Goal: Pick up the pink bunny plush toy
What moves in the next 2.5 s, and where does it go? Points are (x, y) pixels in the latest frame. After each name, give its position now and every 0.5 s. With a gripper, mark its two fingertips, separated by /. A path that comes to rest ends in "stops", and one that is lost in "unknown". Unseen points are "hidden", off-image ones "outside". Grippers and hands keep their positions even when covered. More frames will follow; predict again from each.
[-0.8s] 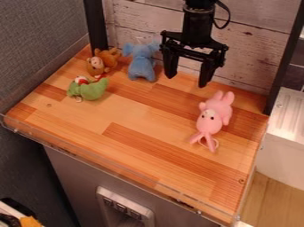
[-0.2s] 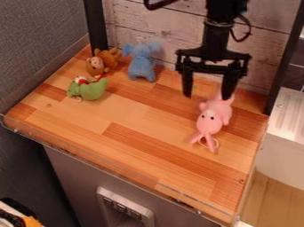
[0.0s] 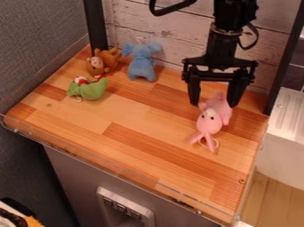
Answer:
pink bunny plush toy: (213, 119) (213, 119) (215, 119) (222, 118) (228, 118) (234, 118)
black robot gripper: (194, 105)/(232, 107) (198, 111)/(236, 117) (202, 117)/(239, 125) (208, 122)/(240, 128) (214, 128)/(241, 132) (219, 132)/(242, 135)

